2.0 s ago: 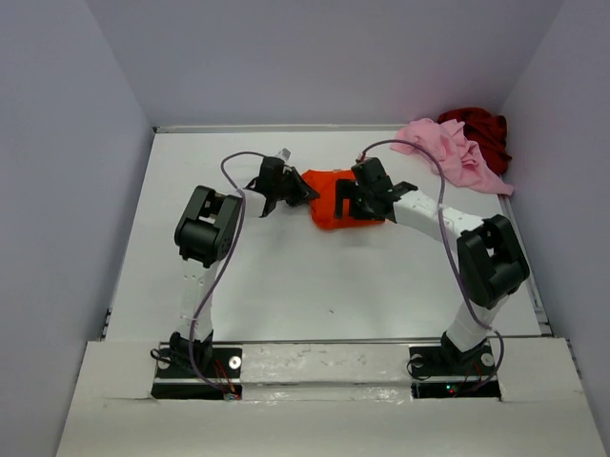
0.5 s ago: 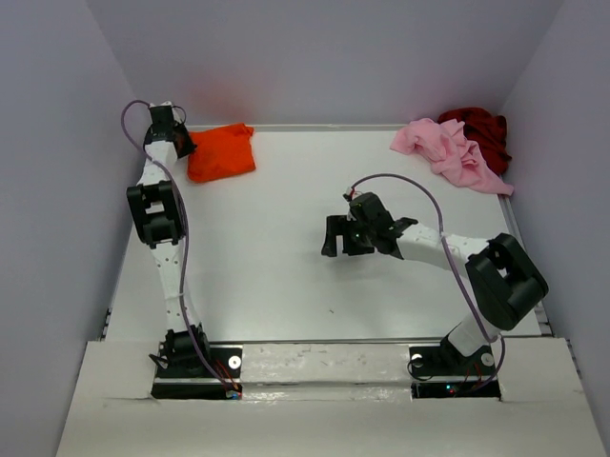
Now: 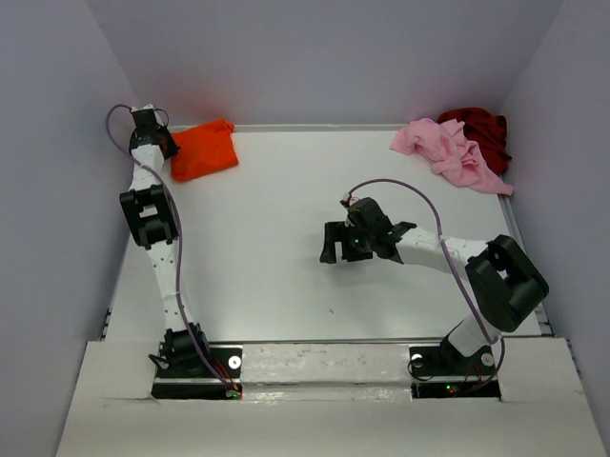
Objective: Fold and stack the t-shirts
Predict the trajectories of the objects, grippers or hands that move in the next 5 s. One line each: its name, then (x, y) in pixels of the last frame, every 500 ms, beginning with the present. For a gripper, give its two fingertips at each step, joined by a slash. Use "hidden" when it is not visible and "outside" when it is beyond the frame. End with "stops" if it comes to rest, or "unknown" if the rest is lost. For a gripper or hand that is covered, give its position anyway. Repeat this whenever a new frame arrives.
orange t-shirt: (203, 150) (186, 151) (193, 150) (199, 149) (202, 149) (201, 149) (199, 150) (197, 153) (187, 158) (178, 160) (179, 156)
left gripper: (179, 147)/(177, 151) (162, 148)/(160, 152) (175, 136)/(166, 144) (187, 125)/(171, 136) (204, 124)/(185, 135) (219, 133)/(199, 144) (227, 148)/(206, 159) (226, 154)/(204, 162) (217, 158)/(195, 164) (209, 157)/(187, 164) (208, 148)/(186, 156)
right gripper: (323, 262)/(346, 260) (320, 265)/(344, 263) (319, 267)/(343, 265) (317, 269)/(341, 267) (315, 272)/(339, 268) (314, 272)/(338, 269) (313, 270)/(336, 268) (312, 269)/(335, 267) (311, 268)/(334, 266) (309, 266)/(333, 264) (307, 263)/(331, 260)

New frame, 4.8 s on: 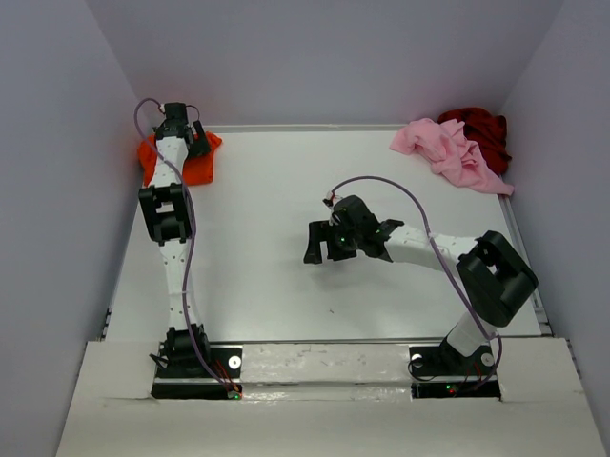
left gripper: (210, 150)/(188, 158) (206, 145)/(184, 153) (206, 143)/(184, 151) (208, 119)/(185, 128) (235, 130)/(216, 146) (262, 164)/(253, 191) (277, 178)/(268, 205) (276, 182)/(270, 208) stops
right gripper: (307, 262)/(331, 260) (308, 264)/(331, 261) (308, 266)/(332, 263) (315, 267)/(340, 266) (326, 257)/(351, 260) (338, 238)/(360, 241) (363, 201)/(382, 205) (395, 160)/(413, 167) (411, 140)/(427, 148) (403, 148)/(419, 155) (394, 152)/(411, 159)

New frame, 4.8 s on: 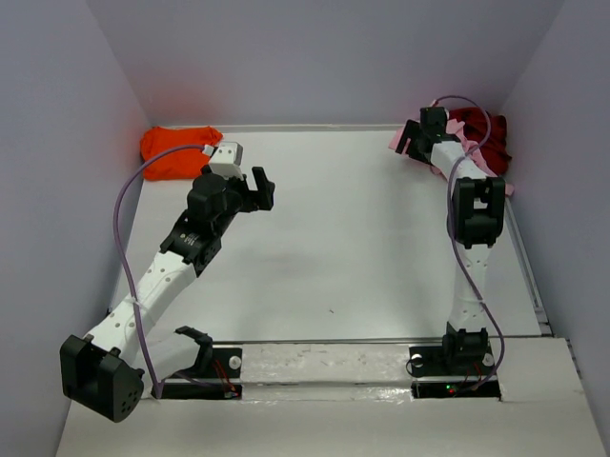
pink t-shirt: (450, 155) (450, 155) (450, 155) (450, 155) (449, 155) (448, 156) (429, 148) (354, 172) (314, 215) (321, 234) (296, 240)
left gripper: (274, 185)/(271, 209) (274, 185)/(271, 209) (274, 185)/(271, 209) (274, 185)/(271, 209) (275, 185)/(271, 210) (276, 186)/(272, 210) (277, 186)/(272, 211) (272, 183)/(269, 209) (263, 177)/(262, 207) (258, 175)/(258, 206) (245, 174)/(248, 203)
right gripper: (397, 151)/(415, 159) (389, 152)/(406, 159) (381, 151)/(398, 157) (392, 144)/(408, 150) (406, 145)/(417, 150) (413, 150)/(417, 153) (388, 126)/(392, 129) (330, 116)/(333, 119) (352, 121)/(355, 125) (344, 151)/(348, 154) (259, 180)/(262, 183)

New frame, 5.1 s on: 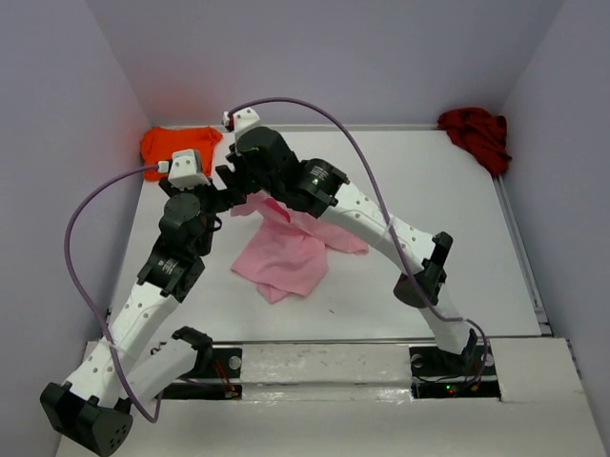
pink t-shirt: (288, 240) (302, 235) (317, 231) (328, 229) stops
left gripper: (242, 174)/(245, 203) (244, 174)/(249, 203) (249, 175)/(253, 205) (253, 176)/(255, 206) stops
right gripper: (236, 186)/(240, 189) (306, 195)/(310, 197) (349, 209)/(357, 211) (346, 231)/(364, 230) (357, 245)/(377, 242) (362, 253)/(383, 251) (381, 239)/(403, 247) (399, 224)/(423, 244) (407, 232)/(432, 256) (408, 238)/(433, 261) (409, 234)/(432, 256)

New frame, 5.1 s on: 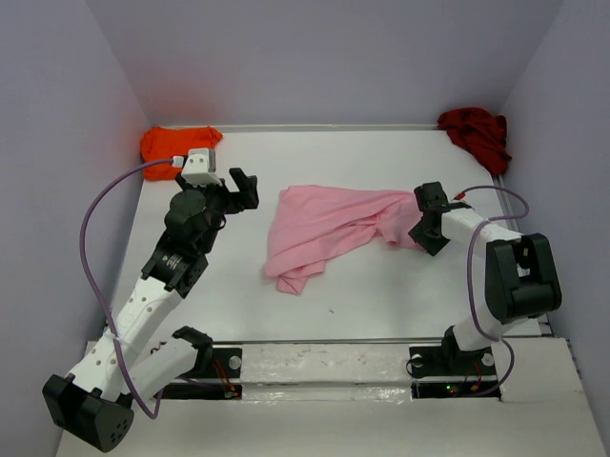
left gripper: (256, 176)/(257, 208) (256, 176)/(257, 208) (257, 177)/(258, 208) (284, 213)/(279, 237) (290, 242)/(279, 252) (290, 266)/(272, 262) (290, 278)/(271, 266) (289, 271)/(272, 264) (281, 262)/(277, 261) (268, 248)/(264, 248) (241, 219)/(238, 221)
right gripper: (410, 233)/(432, 254) (419, 236)/(428, 246) (426, 224)/(429, 229) (432, 191)/(434, 197) (431, 185)/(433, 191) (430, 187)/(432, 193) (429, 189)/(431, 194) (429, 189)/(431, 195) (429, 190)/(431, 196) (430, 190)/(432, 196) (435, 186)/(438, 192)

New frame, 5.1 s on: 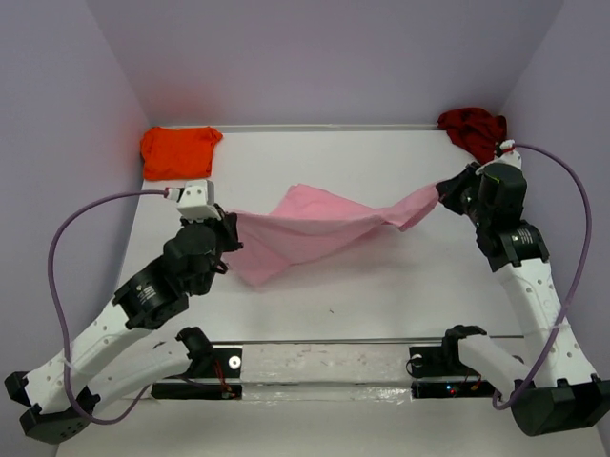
pink t-shirt: (319, 228) (315, 213) (325, 204) (330, 214) (326, 208) (322, 142) (335, 185) (334, 201) (323, 198) stops
left gripper: (235, 213)/(233, 216) (188, 187)/(184, 190) (140, 165)/(134, 166) (148, 152)/(142, 153) (208, 133)/(204, 135) (170, 136)/(164, 137) (178, 128)/(172, 129) (203, 135)/(197, 136) (239, 152)/(235, 153) (245, 142)/(242, 144) (246, 147)/(243, 149)
right gripper: (437, 186)/(439, 191) (466, 154)/(468, 160) (505, 125)/(505, 132) (498, 107)/(499, 113) (437, 104)/(439, 110) (486, 94)/(486, 100) (486, 62)/(486, 69) (453, 78)/(454, 83) (397, 125)/(400, 129) (390, 144)/(393, 148) (395, 150)/(398, 153)

